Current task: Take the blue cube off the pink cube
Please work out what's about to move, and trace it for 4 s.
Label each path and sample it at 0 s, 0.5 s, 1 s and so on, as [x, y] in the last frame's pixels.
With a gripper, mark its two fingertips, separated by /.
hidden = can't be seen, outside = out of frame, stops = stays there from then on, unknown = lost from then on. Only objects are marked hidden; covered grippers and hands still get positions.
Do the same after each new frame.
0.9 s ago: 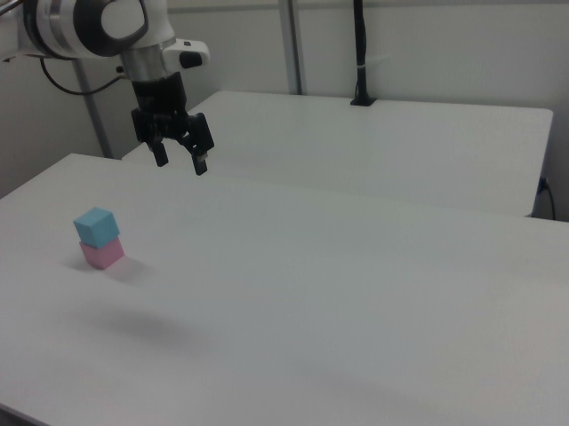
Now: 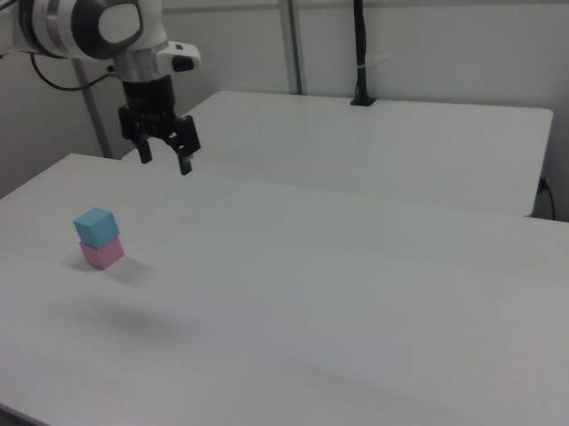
blue cube: [97, 227] [97, 227] [97, 227] [97, 227] [115, 223] [140, 218] [164, 218] [183, 235] [201, 250]
gripper: [187, 174]/[150, 164] [118, 174]/[89, 163] [98, 214]/[72, 207] [104, 227]/[79, 220] [101, 227]/[78, 221] [113, 224]/[96, 221] [184, 231]/[166, 227] [211, 236]/[182, 230] [182, 191]/[151, 186]

